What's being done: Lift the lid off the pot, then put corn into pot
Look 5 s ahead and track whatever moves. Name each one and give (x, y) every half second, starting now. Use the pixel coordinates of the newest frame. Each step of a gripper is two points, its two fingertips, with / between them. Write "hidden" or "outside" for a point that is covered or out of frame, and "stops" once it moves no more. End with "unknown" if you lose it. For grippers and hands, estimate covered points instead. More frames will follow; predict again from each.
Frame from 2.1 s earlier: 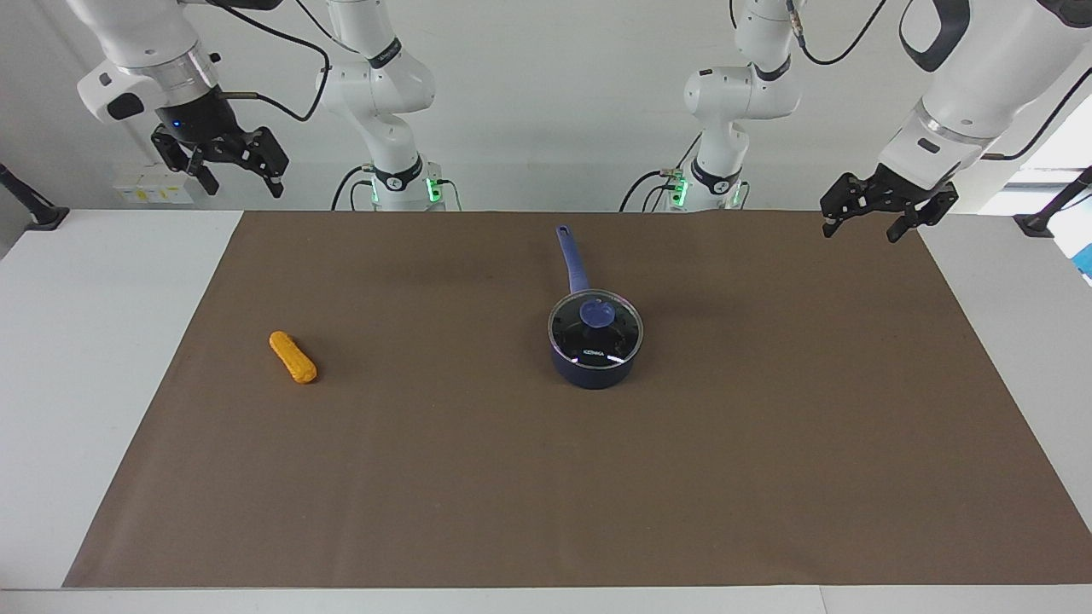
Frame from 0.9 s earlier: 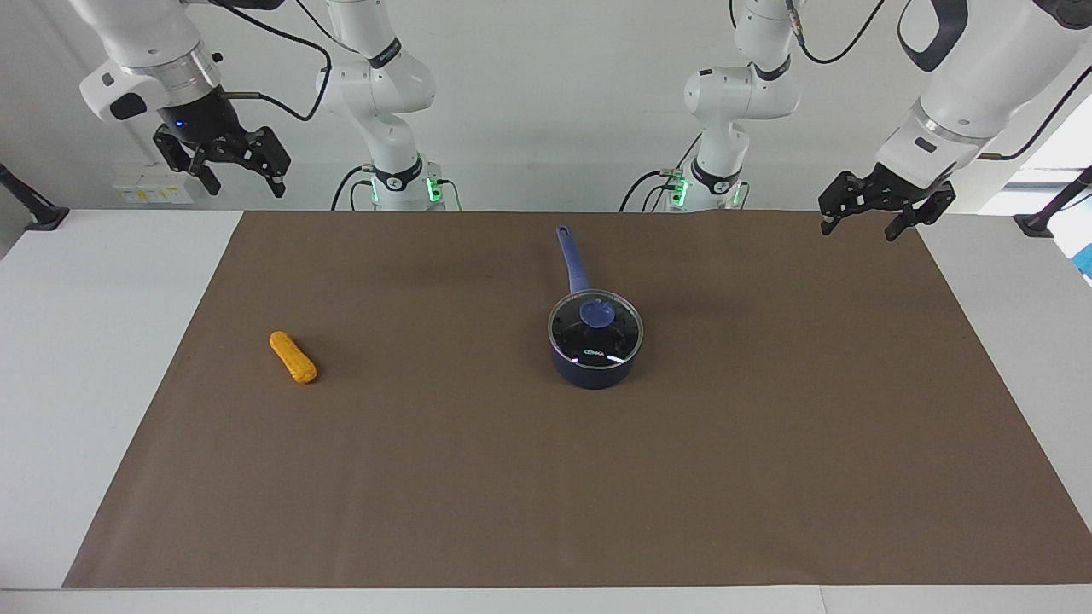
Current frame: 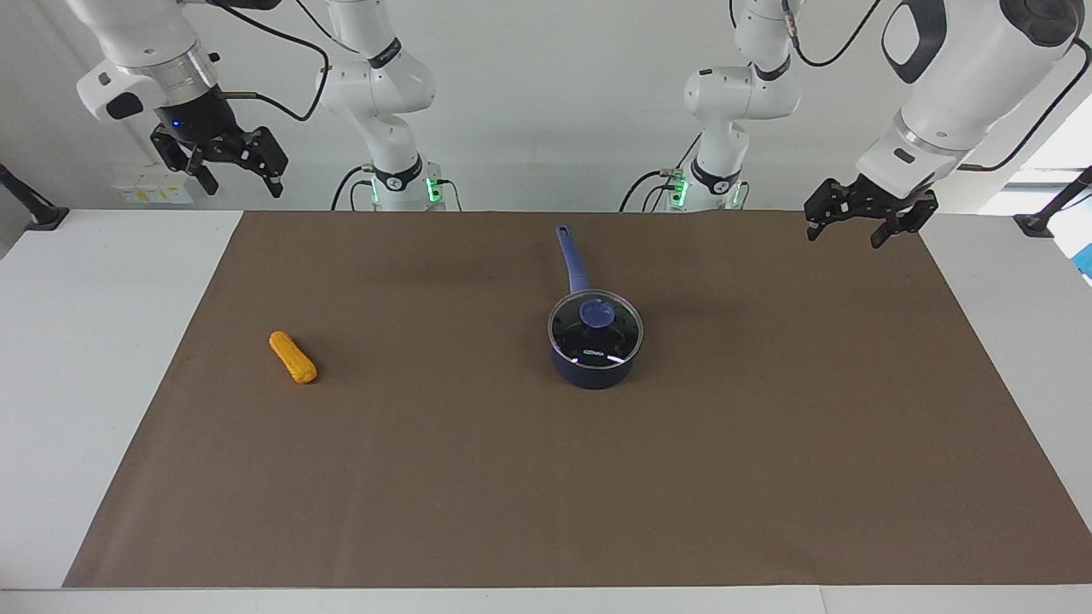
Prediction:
glass lid with blue knob: (595, 327) (595, 327) (595, 327) (595, 327) (595, 327) (596, 327) (599, 327) (613, 329) (673, 342) (757, 359) (819, 355)
yellow corn cob: (292, 356) (292, 356) (292, 356) (292, 356) (292, 356) (292, 356) (292, 356) (292, 356) (292, 358) (292, 350) (332, 329)
left gripper: (213, 193)/(278, 196) (212, 193)/(276, 196) (212, 193)/(276, 196) (211, 191)/(276, 194) (218, 219)/(285, 215) (262, 312)/(323, 294) (267, 369)/(319, 340) (273, 381)/(319, 352) (281, 371)/(311, 356) (280, 359)/(312, 350) (317, 329)/(351, 327)
right gripper: (810, 239)/(875, 247) (747, 268)/(810, 273) (673, 297)/(734, 299) (602, 319)/(657, 322) (577, 320)/(622, 322) (581, 317)/(621, 319) (585, 316)/(618, 317) (604, 316)/(638, 317) (664, 328)/(700, 332) (750, 350)/(786, 352) (814, 348)/(848, 348)

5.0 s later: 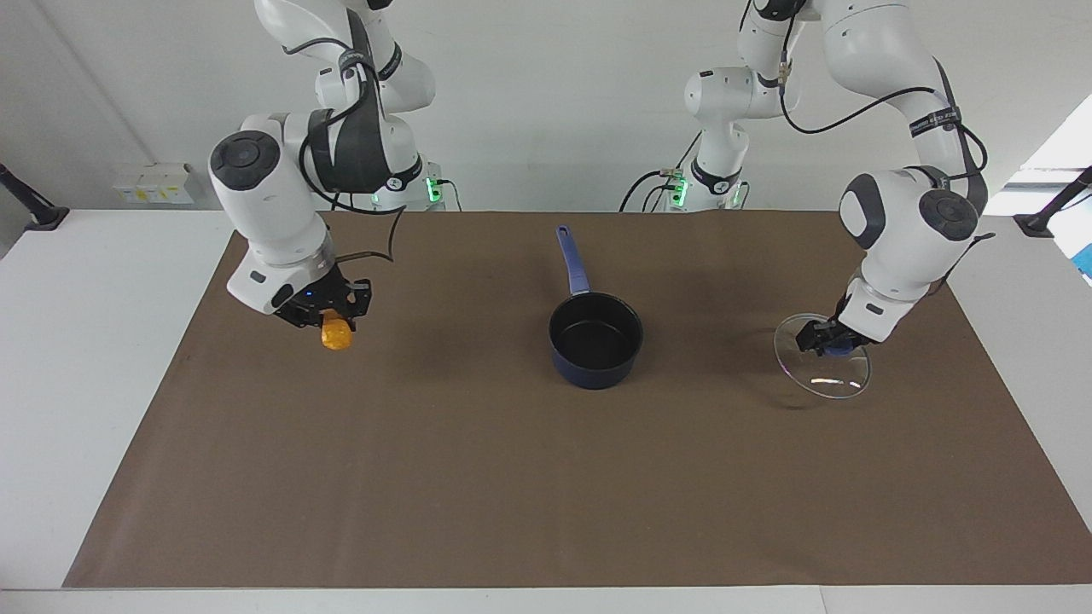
yellow corn cob: (334, 327) (434, 317) (535, 327) (594, 333) (601, 334) (599, 338) (593, 344) stops
left gripper: (319, 327)/(353, 326) (417, 314)/(451, 317) (518, 323)/(553, 324) (577, 328)/(612, 327) (584, 329)/(618, 328) (582, 335)/(616, 333) (576, 343)/(618, 337) (553, 335)/(609, 328) (475, 306)/(539, 302) (354, 264)/(423, 266) (278, 206)/(345, 212)
right gripper: (817, 348)/(851, 348) (827, 338)/(862, 338) (822, 338)/(864, 340) (814, 338)/(863, 341) (802, 338)/(859, 340) (816, 298)/(878, 302) (827, 262)/(891, 267) (834, 246)/(900, 251) (840, 243)/(906, 248) stops

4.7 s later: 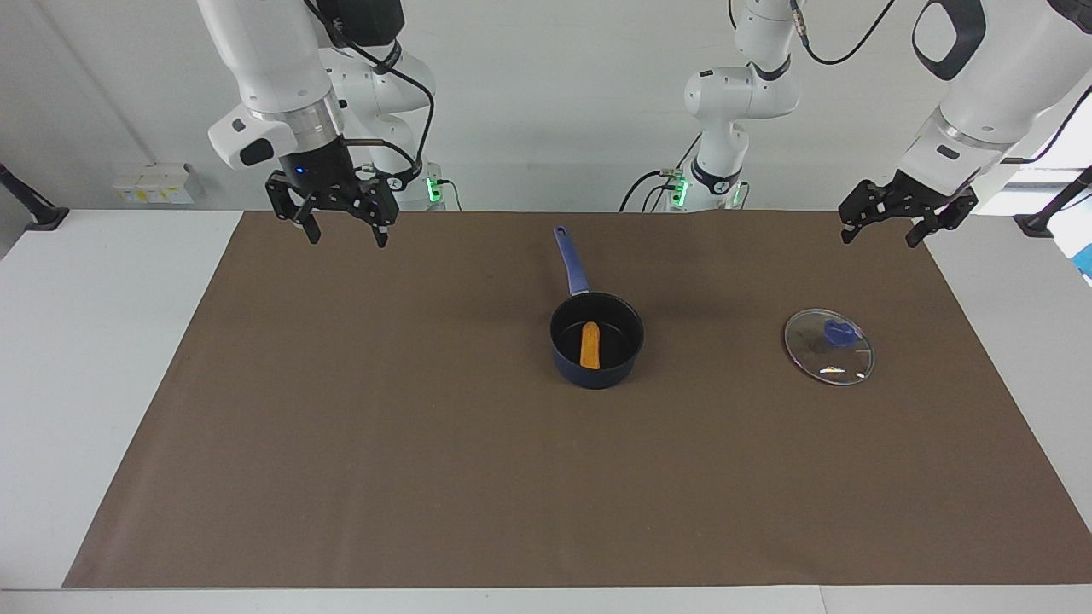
left gripper: (314, 242)/(382, 246) (259, 188)/(326, 194) (255, 193)/(323, 196) (250, 194)/(319, 196) (249, 194)/(317, 196) stops

